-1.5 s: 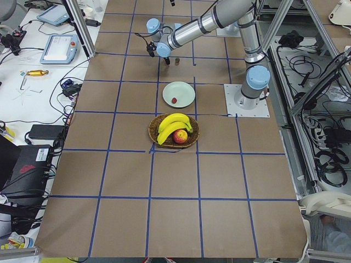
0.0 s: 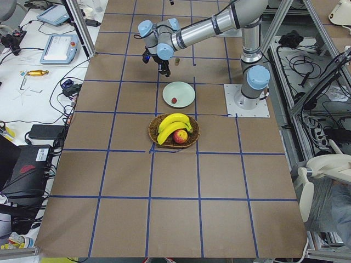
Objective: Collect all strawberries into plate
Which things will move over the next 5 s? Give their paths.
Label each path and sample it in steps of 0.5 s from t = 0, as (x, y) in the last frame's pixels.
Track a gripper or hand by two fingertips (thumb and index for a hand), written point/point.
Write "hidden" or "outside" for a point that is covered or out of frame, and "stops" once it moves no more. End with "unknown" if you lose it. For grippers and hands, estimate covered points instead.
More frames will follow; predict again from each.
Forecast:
red strawberry: (167, 75) (171, 83) (175, 91) (178, 89) (180, 87) stops
grey office chair: (326, 192) (320, 169) (313, 147) (310, 125) (306, 103) (302, 92) (297, 89) (294, 85) (291, 80) (289, 75) (286, 69)
human hand on the left: outside outside (311, 132)/(311, 135) (309, 125)/(308, 129) (307, 118)/(306, 122) (299, 122)/(296, 129) (292, 134)/(289, 141) (291, 138)/(292, 144) (290, 135)/(292, 142) (288, 135)/(290, 141) (287, 135)/(289, 140)
human hand on the right: outside outside outside outside (323, 44)/(327, 40) (309, 43)/(312, 39) (294, 38)/(297, 35) (290, 37)/(293, 32) (288, 41)/(290, 30) (285, 35)/(288, 23) (283, 29)/(284, 17)
robot's left gripper: (168, 77)/(169, 73) (175, 89)/(176, 85) (175, 92)/(178, 85) (170, 87)/(174, 78) (172, 76)/(172, 66) (178, 66)/(175, 57) (183, 61)/(177, 52) (182, 62)/(175, 54) (181, 63)/(175, 56) (180, 62)/(177, 58) (177, 60)/(175, 58)

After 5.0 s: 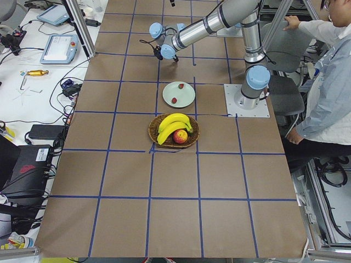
red strawberry: (176, 60) (172, 68) (168, 76) (168, 81) (170, 85) (171, 88) stops
grey office chair: (286, 70) (283, 62) (280, 54) stops
human hand on the left: (287, 135)/(289, 140) (286, 122)/(288, 127) (286, 110)/(288, 115) (293, 126)/(295, 132) (302, 150)/(306, 158) (311, 174)/(316, 184) outside outside outside outside outside
human hand on the right: (283, 30)/(285, 18) (279, 21)/(279, 10) (275, 13)/(273, 3) outside outside outside outside outside outside outside outside
robot's left gripper: (177, 61)/(175, 58) (168, 61)/(167, 58) (167, 77)/(168, 73) (173, 87)/(174, 84) (174, 89)/(176, 82) (166, 84)/(170, 73) (155, 66)/(159, 57) (159, 58)/(161, 48) (163, 57)/(164, 47) (163, 55)/(165, 45) (164, 52)/(166, 42)
robot's right gripper: (173, 6)/outside (173, 5)/outside (173, 5)/outside (173, 5)/outside (173, 5)/outside (173, 5)/outside (172, 3)/outside outside outside outside outside

